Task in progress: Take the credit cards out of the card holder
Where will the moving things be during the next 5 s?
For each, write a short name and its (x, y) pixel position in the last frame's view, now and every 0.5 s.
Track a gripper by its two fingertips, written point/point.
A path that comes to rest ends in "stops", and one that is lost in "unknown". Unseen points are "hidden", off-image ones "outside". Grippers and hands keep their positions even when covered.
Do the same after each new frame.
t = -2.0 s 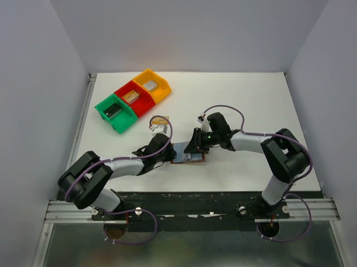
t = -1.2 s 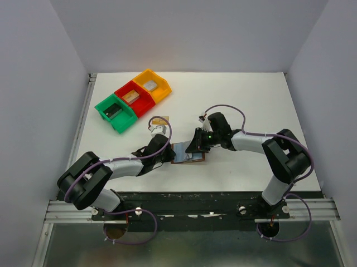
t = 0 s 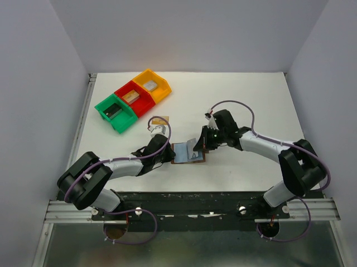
silver credit card: (193, 149) (196, 142) (201, 137) (199, 139) (197, 141) (197, 142) (195, 146) (191, 153) (190, 156) (189, 157) (181, 143)
robot's left gripper: (175, 154)/(175, 154) (170, 155)/(176, 154) (169, 143)/(179, 141) (161, 134)/(171, 133) (160, 130)/(169, 132) (160, 132)/(169, 134) (164, 133)/(172, 137) (172, 135)/(177, 140) (179, 142)/(182, 148) (183, 150)/(183, 150) (174, 140)/(174, 140)
robot's right gripper: (194, 149)/(194, 149) (199, 143)/(199, 143) (203, 138)/(203, 138) (200, 140)/(200, 140) (199, 142)/(199, 142) (199, 143)/(199, 143) (197, 148)/(197, 148) (194, 154)/(194, 154) (192, 157)/(192, 157) (190, 158)/(190, 158) (193, 147)/(197, 140)

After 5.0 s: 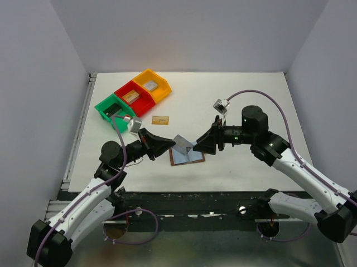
silver credit card: (182, 145) (174, 134) (170, 128) (171, 127) (174, 123) (188, 103) (187, 114) (185, 116) (185, 119) stops
robot's left gripper: (174, 141)/(174, 141) (161, 129)/(161, 129) (160, 127)/(160, 127) (161, 126)/(161, 126) (160, 126)/(161, 128) (142, 128)/(151, 124) (142, 139)/(152, 134) (143, 143)/(155, 138) stops
robot's right gripper: (193, 148)/(197, 141) (187, 138)/(190, 134) (182, 135)/(183, 133) (180, 133)/(180, 132) (181, 132)/(181, 132) (195, 107)/(195, 107) (191, 116)/(191, 116) (188, 116)/(188, 116) (189, 118)/(189, 118) (189, 117)/(191, 118) (192, 117)/(194, 118)

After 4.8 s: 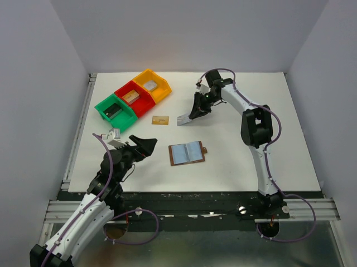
robot's left gripper: (144, 145)/(156, 139) (145, 145)/(156, 139) (149, 150)/(164, 144) (153, 149)/(167, 143) (157, 152)/(171, 146) (158, 150)/(171, 145) (164, 149)/(178, 145) (176, 150)/(188, 149) (180, 150)/(192, 150) stops
robot's right gripper: (190, 117)/(192, 118) (202, 115)/(204, 116) (196, 131)/(205, 129) (202, 147)/(213, 144) (200, 149)/(211, 146) (206, 148)/(209, 147) (203, 146)/(203, 146) (201, 150)/(201, 150) (197, 148)/(197, 148) stops

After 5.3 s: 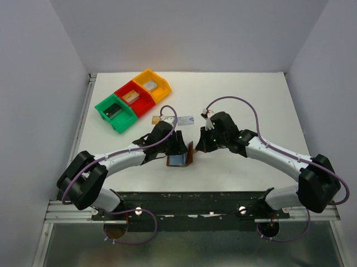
brown card holder with blue sleeves: (181, 155) (181, 155) (181, 155) (181, 155) (181, 156) (182, 158) (182, 158) (183, 158) (184, 158) (185, 158) (188, 157)
robot's left gripper: (179, 150)/(188, 150) (177, 150)/(187, 150) (170, 150)/(186, 150) (167, 145)/(184, 145) (175, 150)/(190, 150) (168, 148)/(183, 147) (170, 152)/(183, 151) (172, 154)/(185, 153) (176, 154)/(189, 154) (180, 153)/(193, 154) (184, 151)/(197, 153)
robot's right gripper: (197, 148)/(197, 148) (197, 148)/(197, 148) (197, 148)/(197, 148) (198, 149)/(198, 149) (200, 150)/(200, 150) (205, 155)/(205, 155) (205, 156)/(205, 156) (205, 157)/(205, 157) (205, 157)/(205, 157) (205, 157)/(205, 157) (206, 157)/(210, 157)

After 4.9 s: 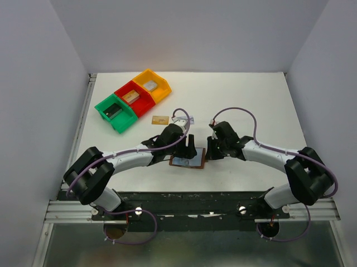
robot's left gripper: (184, 151)/(197, 153) (175, 149)/(190, 150) (170, 148)/(176, 147) (173, 151)/(175, 151) (174, 154)/(174, 154) (174, 157)/(174, 157) (172, 155)/(172, 155) (173, 152)/(173, 152) stops
robot's right gripper: (205, 157)/(208, 157) (205, 147)/(211, 146) (190, 148)/(192, 148) (189, 156)/(193, 156) (189, 156)/(193, 157) (188, 155)/(190, 156) (187, 155)/(190, 156) stops

